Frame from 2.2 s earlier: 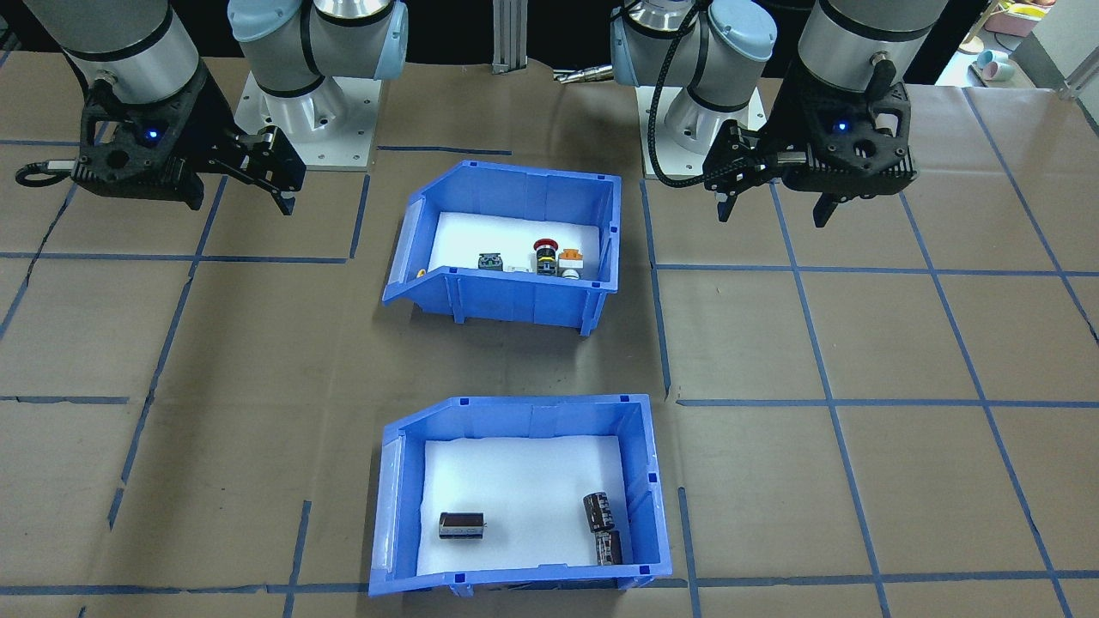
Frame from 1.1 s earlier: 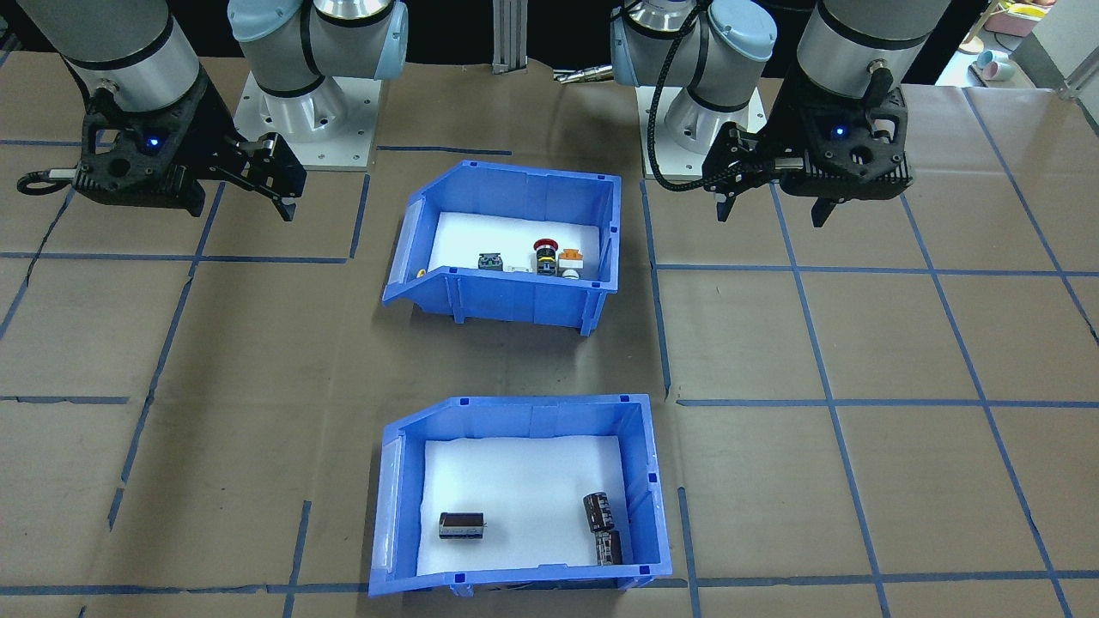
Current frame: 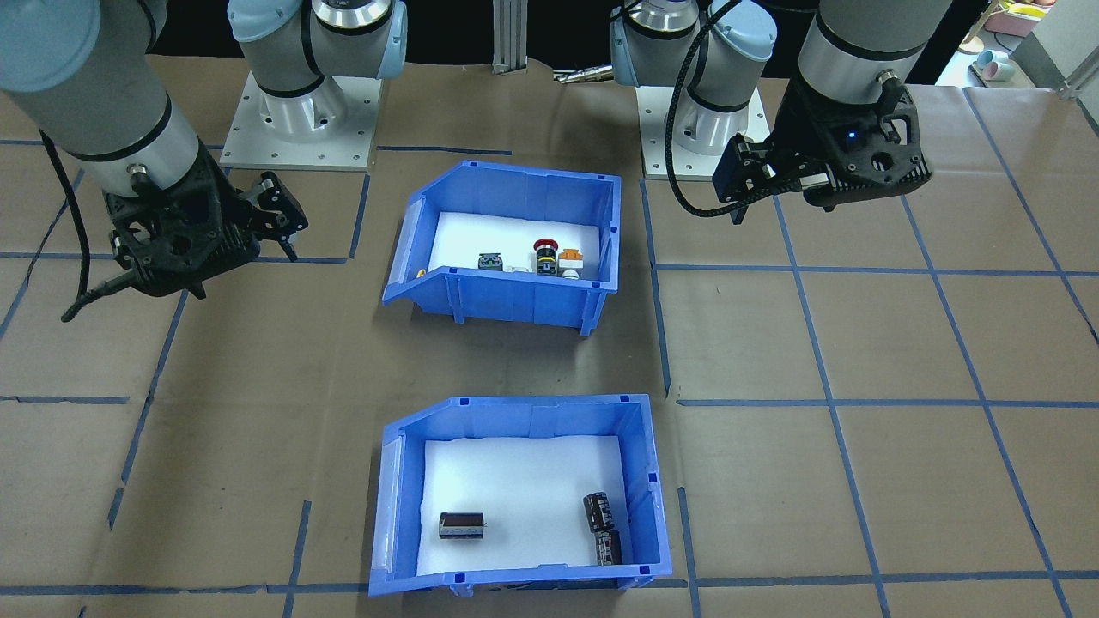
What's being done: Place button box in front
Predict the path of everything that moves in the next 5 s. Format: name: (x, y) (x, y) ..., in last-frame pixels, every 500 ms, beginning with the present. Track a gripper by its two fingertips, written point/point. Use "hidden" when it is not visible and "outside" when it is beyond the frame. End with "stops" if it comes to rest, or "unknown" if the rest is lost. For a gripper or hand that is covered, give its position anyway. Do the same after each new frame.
blue bin with push buttons: (508, 245) (508, 245) (508, 245) (508, 245) (508, 245) (508, 245) (508, 245) (509, 243) (509, 240) (510, 237) (548, 295)
blue bin with black capacitors: (520, 493) (520, 493) (520, 493) (520, 493) (521, 494) (523, 498) (525, 503) (435, 511) (307, 520) (179, 529) (161, 444)
left gripper: (294, 259)/(201, 297) (368, 319)/(309, 330) (442, 378)/(417, 364) (513, 428)/(512, 392) (565, 445)/(563, 405) (562, 447)/(560, 416) (559, 449)/(557, 426) (458, 456)/(459, 436) (318, 466)/(321, 445) (177, 475)/(184, 455) (150, 389)/(156, 373)
right gripper: (737, 223)/(829, 209) (704, 200)/(772, 182) (671, 177)/(715, 154) (635, 164)/(658, 137) (592, 177)/(608, 148) (577, 181)/(588, 158) (562, 184)/(569, 169) (550, 187)/(554, 173) (538, 189)/(542, 176) (526, 190)/(529, 178) (556, 239)/(559, 227)

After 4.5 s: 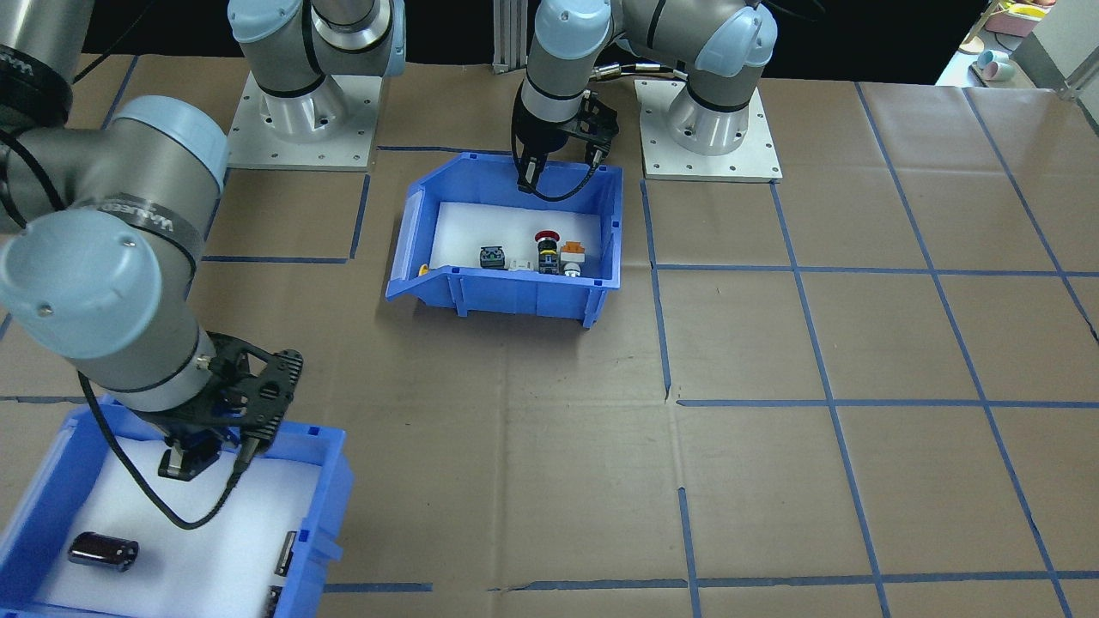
blue bin with push buttons: (510, 237) (549, 297) (565, 357) (539, 420) (514, 483) (505, 506) stops
blue bin with black capacitors: (175, 529) (161, 442) (152, 384) (154, 379) (157, 374) (158, 373) (176, 356) (211, 325) (246, 295) (305, 279) (387, 276)
left gripper: (173, 475)/(180, 455) (149, 387)/(155, 371) (135, 328)/(140, 316) (137, 324)/(142, 313) (138, 321)/(144, 310) (139, 319)/(144, 309) (163, 302)/(168, 292) (208, 270)/(212, 260) (253, 238)/(255, 228) (320, 223)/(321, 213) (406, 223)/(407, 213)
right gripper: (525, 191)/(529, 179) (557, 241)/(560, 229) (569, 297)/(572, 284) (545, 364)/(549, 350) (522, 431)/(526, 415) (513, 456)/(517, 438) (546, 411)/(564, 394) (608, 329)/(654, 316) (669, 247)/(744, 237) (709, 199)/(796, 196) (728, 183)/(814, 190)

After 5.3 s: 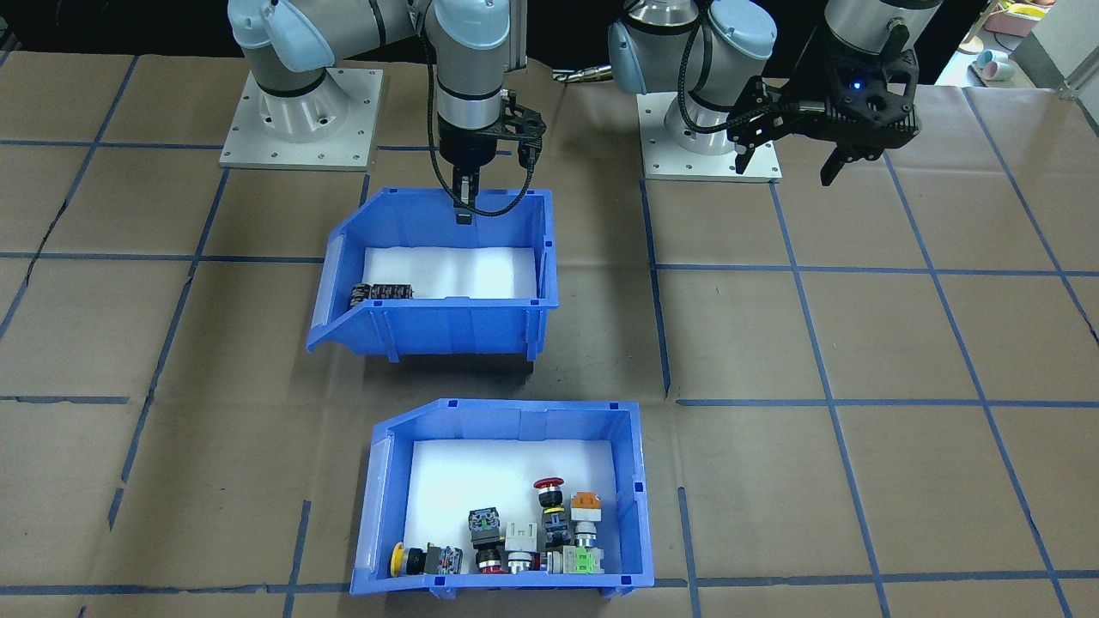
left gripper: (464, 223)/(464, 213) (468, 223)/(468, 213) (469, 230)/(469, 211) (469, 239)/(469, 209) (423, 238)/(438, 197) (377, 236)/(403, 185) (344, 222)/(326, 187) (312, 208)/(250, 188) (290, 199)/(200, 188) stops
right gripper: (740, 172)/(826, 185) (713, 175)/(799, 190) (709, 176)/(795, 192) (708, 177)/(793, 194) (708, 181)/(795, 198) (708, 185)/(797, 202) (712, 181)/(801, 194) (717, 176)/(806, 186) stops

